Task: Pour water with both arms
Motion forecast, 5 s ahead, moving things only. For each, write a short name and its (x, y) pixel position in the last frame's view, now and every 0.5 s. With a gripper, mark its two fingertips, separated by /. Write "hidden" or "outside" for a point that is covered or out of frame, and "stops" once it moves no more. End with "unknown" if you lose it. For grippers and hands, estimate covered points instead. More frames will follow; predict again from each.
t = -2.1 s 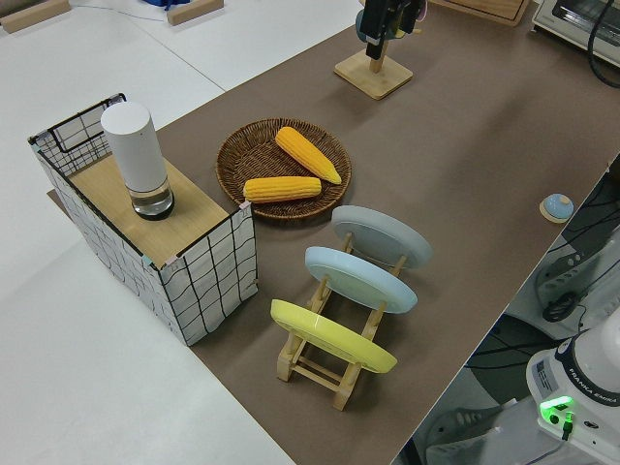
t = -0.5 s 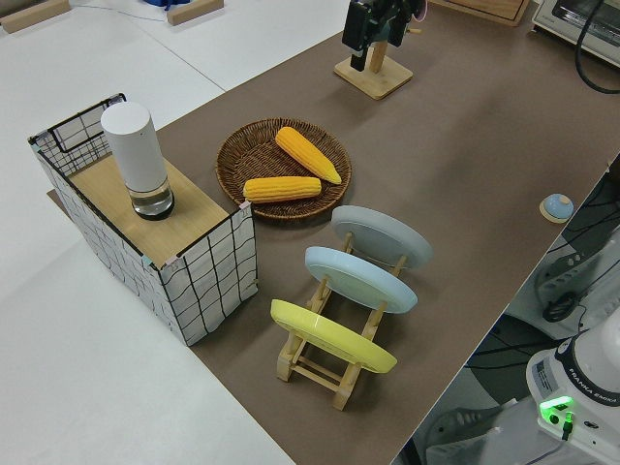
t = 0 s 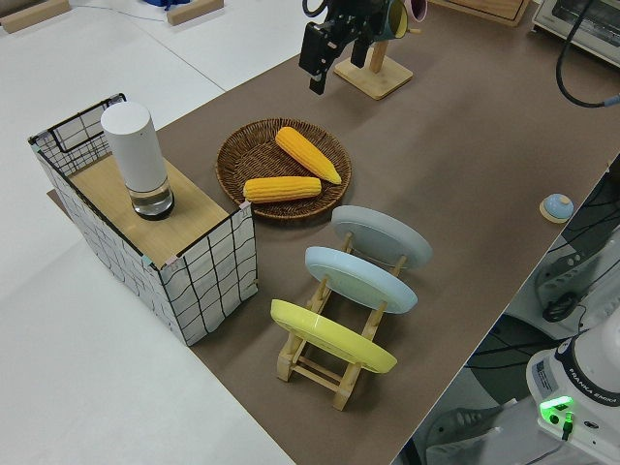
robot's left gripper: (354, 67)/(317, 91) (298, 111)/(251, 137) (254, 132)/(202, 162) (217, 153)/(161, 186) (194, 150)/(139, 183) (169, 138)/(116, 171) (164, 142)/(113, 175) (162, 148)/(112, 180) (153, 152)/(119, 174) stops
robot's right gripper: outside outside outside outside outside outside/(425, 1) outside outside outside stops

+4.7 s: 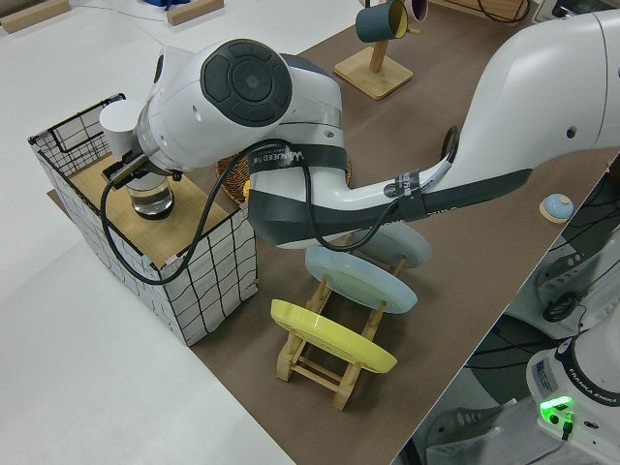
clear water bottle with white sleeve: (138, 160) (138, 160) (138, 160) (139, 158) (140, 154) (140, 149) (140, 134) (144, 115) (166, 92) (189, 69) (225, 52)
robot's left gripper: (153, 152)/(119, 174) (153, 152)/(119, 174) (153, 152)/(119, 174) (154, 150)/(120, 172) (154, 149)/(120, 170) (156, 144)/(122, 165) (158, 124)/(122, 145) (160, 111)/(123, 133) (167, 93)/(130, 115) (188, 67)/(152, 90) (236, 41)/(205, 63)

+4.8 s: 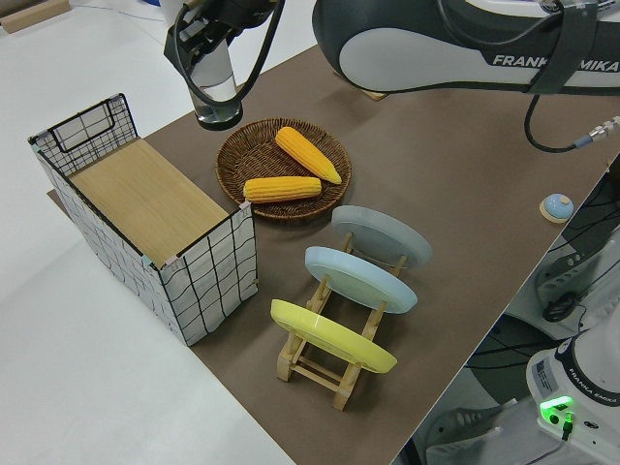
clear water bottle with white sleeve: (202, 55) (260, 48) (317, 41) (358, 74) (385, 98) (392, 107) (398, 117) (403, 122) (406, 126) stops
pink mug: hidden hidden hidden hidden (468, 46) (453, 77) (437, 107) (421, 126) (407, 140) (405, 144) (402, 148)
robot's left gripper: (216, 45)/(183, 68) (269, 37)/(242, 60) (324, 31)/(303, 51) (371, 74)/(353, 92) (395, 102)/(378, 120) (400, 108)/(383, 126) (405, 114)/(388, 132) (408, 121)/(391, 139) (410, 125)/(394, 142) stops
robot's right gripper: outside outside outside (518, 2)/(517, 1) (494, 43)/(493, 42) (464, 89)/(463, 88) (445, 119)/(444, 119) (436, 130)/(435, 129) (430, 143)/(428, 142) (427, 147)/(425, 146) (434, 149)/(418, 147)

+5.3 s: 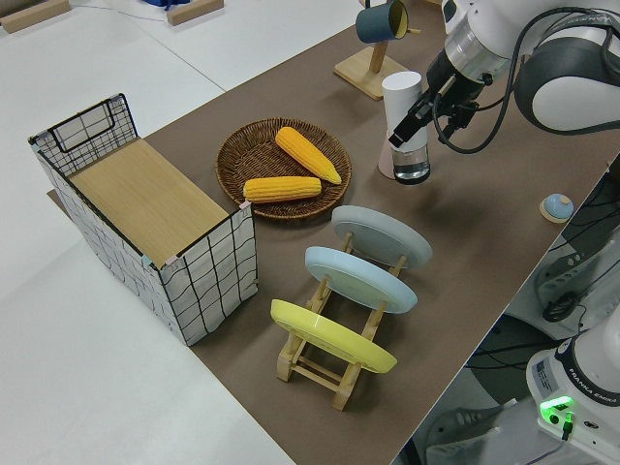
clear water bottle with white sleeve: (406, 128) (418, 128) (430, 129) (441, 132) (450, 139) (447, 142) (445, 145) (442, 148) stops
robot's left gripper: (411, 125)/(395, 143) (413, 125)/(396, 143) (426, 125)/(409, 142) (449, 127)/(431, 142) (457, 139)/(438, 153) (457, 139)/(438, 153) (452, 147)/(433, 160) (449, 145)/(429, 158) (445, 154)/(425, 166) (447, 149)/(427, 161) (450, 143)/(430, 155)
robot's right gripper: (439, 141)/(414, 138) (448, 113)/(422, 111) (477, 39)/(460, 48) outside outside outside stops

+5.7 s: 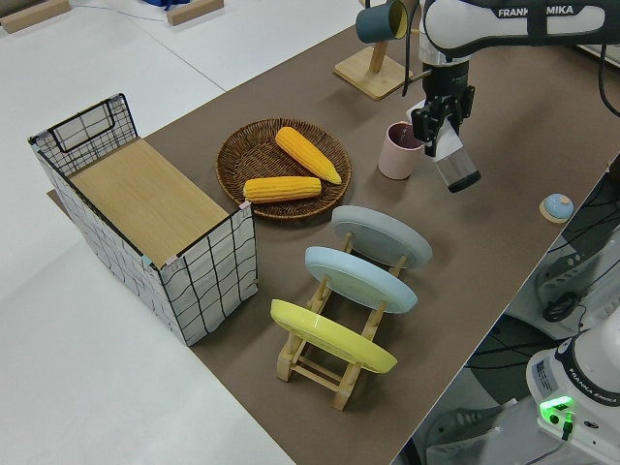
clear water bottle with white sleeve: (443, 146) (445, 147) (449, 146) (451, 145) (451, 141) (452, 143) (453, 149) (415, 122) (362, 82) (309, 43) (241, 60)
robot's left gripper: (451, 143)/(431, 155) (453, 144)/(434, 156) (456, 143)/(438, 155) (459, 143)/(441, 155) (457, 140)/(438, 152) (462, 141)/(445, 154) (460, 150)/(444, 165) (431, 127)/(417, 144) (388, 71)/(373, 90) (316, 38)/(299, 57) (235, 35)/(212, 55)

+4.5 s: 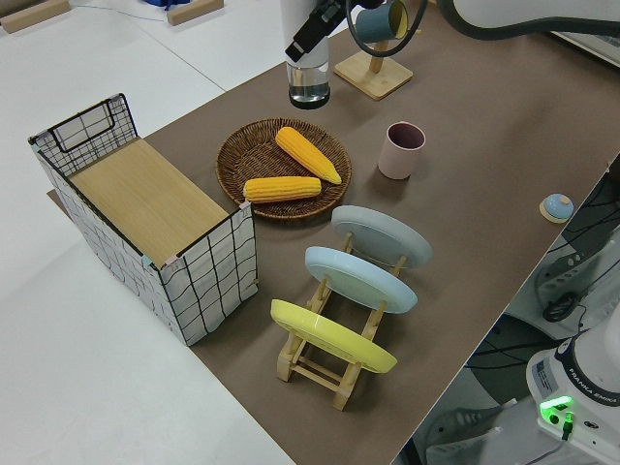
clear water bottle with white sleeve: (305, 41) (236, 62) (168, 82) (158, 115) (148, 147) (144, 164) (142, 171) stops
robot's left gripper: (312, 36)/(294, 56) (230, 36)/(207, 56) (179, 78)/(148, 100) (163, 116)/(129, 139) (161, 141)/(128, 164) (160, 155)/(127, 178) (158, 162)/(123, 185) (168, 152)/(117, 188) (208, 165)/(158, 204) (250, 127)/(209, 169) (295, 82)/(257, 118)

